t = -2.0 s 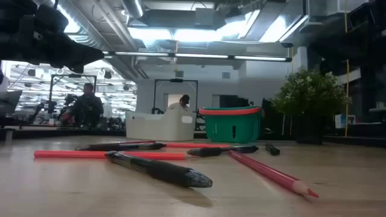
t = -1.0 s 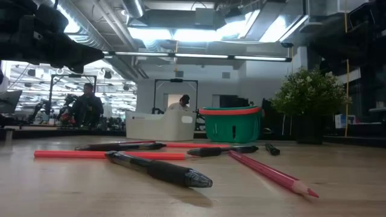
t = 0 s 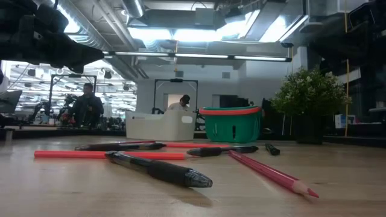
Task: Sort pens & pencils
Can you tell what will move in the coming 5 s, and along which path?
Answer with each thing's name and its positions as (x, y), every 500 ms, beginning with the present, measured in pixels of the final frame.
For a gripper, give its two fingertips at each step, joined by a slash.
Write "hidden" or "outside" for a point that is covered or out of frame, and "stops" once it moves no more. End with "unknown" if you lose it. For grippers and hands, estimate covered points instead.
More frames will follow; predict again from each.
robot's left gripper: (103, 57)/(101, 55) (103, 56)/(101, 55) (103, 56)/(101, 55) (104, 56)/(102, 55) (103, 56)/(102, 55) (103, 68)/(101, 67) (129, 62)/(127, 61) (148, 81)/(146, 81) (140, 91)/(138, 91) (134, 97)/(133, 97) (134, 98)/(133, 98)
robot's right gripper: (315, 43)/(310, 46) (315, 43)/(310, 46) (315, 43)/(310, 46) (315, 43)/(310, 46) (315, 39)/(310, 44) (312, 48)/(307, 51) (292, 57)/(289, 59) (258, 64)/(256, 66) (219, 91)/(218, 92) (203, 89)/(203, 92) (202, 88)/(202, 92)

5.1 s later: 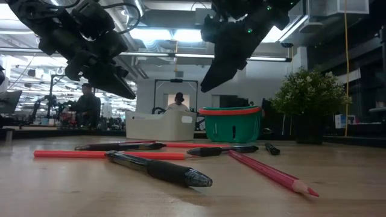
robot's left gripper: (134, 98)/(133, 98) (130, 102)/(129, 102) (120, 112)/(118, 112) (115, 117)/(113, 117) stops
robot's right gripper: (201, 87)/(201, 91) (190, 105)/(191, 107) (188, 125)/(188, 124) (185, 135)/(186, 134) (181, 138)/(182, 137) (184, 147)/(185, 145) (185, 148)/(185, 147) (183, 147)/(184, 147) (185, 160)/(186, 158) stops

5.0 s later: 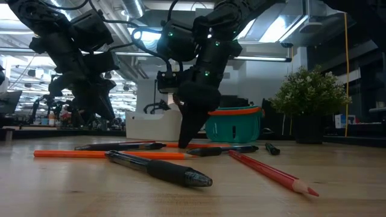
orange pencil: (185, 145) (185, 145) (185, 145) (185, 145) (182, 136) (179, 128) (172, 128) (162, 135) (155, 140) stops
robot's right gripper: (184, 160)/(184, 159) (184, 160)/(185, 159) (183, 158)/(183, 158) (179, 149)/(179, 149) (177, 139)/(177, 139) (173, 123)/(173, 123) (176, 114)/(176, 114) (181, 107)/(181, 107) (162, 104)/(164, 104) (152, 129)/(155, 127) (145, 137)/(148, 136)

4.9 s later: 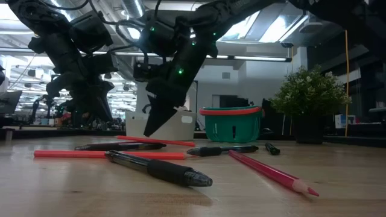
orange pencil: (155, 140) (154, 140) (153, 141) (160, 124) (186, 89) (204, 84) (222, 77) (234, 93) (240, 96) (241, 112) (240, 116)
robot's left gripper: (110, 120)/(108, 121) (111, 120)/(108, 121) (110, 120)/(108, 121) (110, 121)/(108, 121) (110, 121)/(108, 121) (104, 127)/(102, 127) (106, 126)/(104, 127) (117, 118)/(116, 119) stops
robot's right gripper: (145, 134)/(148, 132) (145, 149)/(148, 147) (147, 149)/(147, 149) (156, 127)/(157, 127) (178, 91)/(178, 90) (199, 87)/(199, 87) (215, 79)/(215, 79) (227, 91)/(228, 91) (231, 91)/(232, 91) (231, 107)/(232, 107) (231, 109)/(233, 109)

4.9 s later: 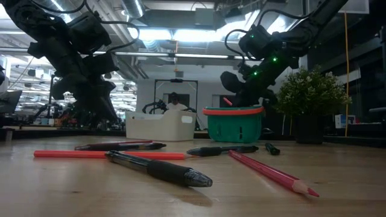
orange pencil: (241, 114) (238, 122) hidden hidden hidden hidden hidden hidden hidden hidden hidden
robot's left gripper: (116, 119)/(114, 120) (116, 119)/(114, 120) (121, 116)/(119, 116) (128, 109)/(127, 109) (136, 98)/(136, 97) (128, 101)/(129, 97) (130, 103)/(131, 101) (127, 124)/(130, 123) (126, 128)/(129, 127) (122, 140)/(125, 140) (116, 151)/(120, 152)
robot's right gripper: (231, 109)/(232, 109) (229, 108)/(234, 109) (216, 95)/(219, 96) (204, 83)/(207, 85) (201, 84)/(203, 87) (201, 87)/(203, 90) (202, 89)/(204, 92) (207, 95)/(209, 98) (210, 99)/(212, 102) (211, 100)/(212, 103) (213, 103)/(214, 105)

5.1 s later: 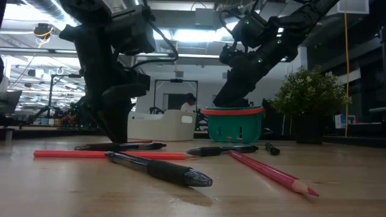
red pencil: (117, 143) (117, 143) (117, 143) (117, 143) (118, 144) (119, 144) (122, 143) (132, 140) (151, 124) (174, 87) (184, 66)
robot's left gripper: (116, 151)/(120, 152) (113, 153)/(117, 154) (113, 154)/(117, 154) (114, 154)/(118, 154) (117, 153)/(120, 154) (119, 154)/(120, 154) (125, 147)/(126, 147) (137, 140)/(137, 141) (151, 132)/(151, 133) (177, 76)/(177, 75) (190, 59)/(190, 59)
robot's right gripper: (213, 103)/(215, 106) (213, 103)/(215, 106) (213, 103)/(215, 105) (213, 103)/(215, 105) (213, 103)/(215, 105) (213, 103)/(215, 105) (214, 104)/(216, 106) (215, 104)/(216, 107) (223, 87)/(224, 89) (244, 76)/(243, 82) (245, 60)/(241, 70)

